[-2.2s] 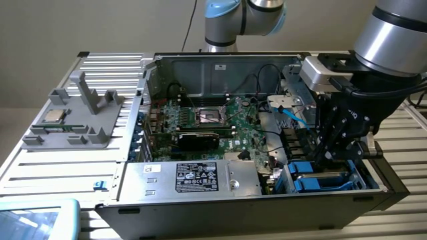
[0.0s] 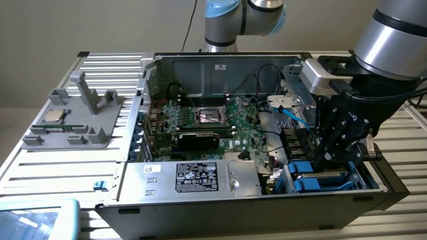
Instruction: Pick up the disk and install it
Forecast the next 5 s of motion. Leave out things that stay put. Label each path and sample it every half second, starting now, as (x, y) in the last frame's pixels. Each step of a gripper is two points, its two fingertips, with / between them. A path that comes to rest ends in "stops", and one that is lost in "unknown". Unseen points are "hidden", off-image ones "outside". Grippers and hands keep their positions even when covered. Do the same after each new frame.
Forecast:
gripper: (320, 158)/(322, 161) (321, 159)/(322, 162) (321, 160)/(322, 163) (321, 160)/(322, 163) (321, 160)/(322, 163) (321, 160)/(322, 163) (320, 157)/(324, 165) (322, 151)/(327, 161) (325, 143)/(331, 153) (325, 138)/(331, 147) (325, 138)/(331, 147)

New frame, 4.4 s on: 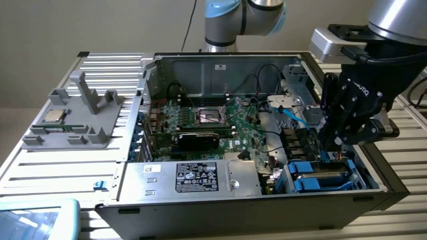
gripper: (325, 138)/(331, 148) (325, 138)/(331, 147) (325, 138)/(331, 147) (325, 138)/(331, 147) (326, 139)/(330, 145) (326, 137)/(326, 138) (327, 136)/(327, 137) (329, 136)/(330, 136) stops

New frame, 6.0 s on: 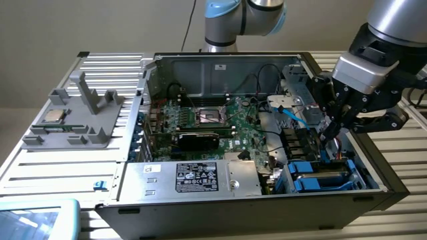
gripper: (331, 134)/(331, 134) (330, 132)/(330, 132) (328, 130)/(329, 131) (327, 129)/(328, 129) (326, 128)/(327, 129) (326, 128)/(326, 128) (325, 127)/(326, 127) stops

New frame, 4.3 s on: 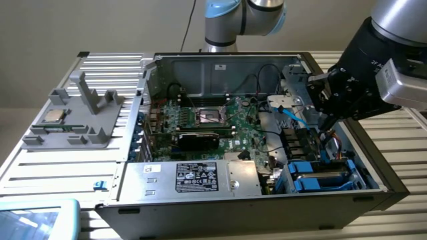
gripper: (323, 125)/(324, 125) (323, 125)/(323, 125) (322, 125)/(323, 125) (323, 125)/(323, 125) (326, 129)/(326, 129) (330, 136)/(330, 136) (330, 139)/(330, 139) (329, 142)/(330, 142) (330, 146)/(331, 146) (330, 151)/(331, 151) (328, 155)/(328, 155)

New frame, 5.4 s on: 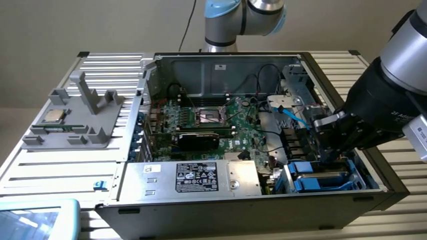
gripper: (327, 155)/(327, 155) (326, 155)/(326, 155) (327, 155)/(327, 155) (326, 156)/(326, 156) (325, 157)/(325, 157) (324, 157)/(325, 157) (329, 151)/(329, 151) (336, 149)/(336, 149) (339, 151)/(339, 151) (340, 154)/(340, 154) (339, 155)/(339, 155)

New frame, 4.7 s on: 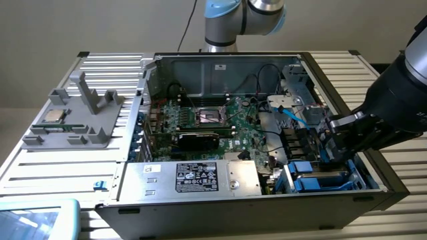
gripper: (339, 155)/(340, 155) (338, 155)/(339, 155) (338, 156)/(338, 156) (337, 157)/(337, 157) (336, 158)/(336, 158) (335, 159)/(335, 159) (335, 158)/(335, 158) (339, 152)/(339, 152) (339, 149)/(340, 149) (340, 146)/(340, 146) (341, 144)/(342, 144)

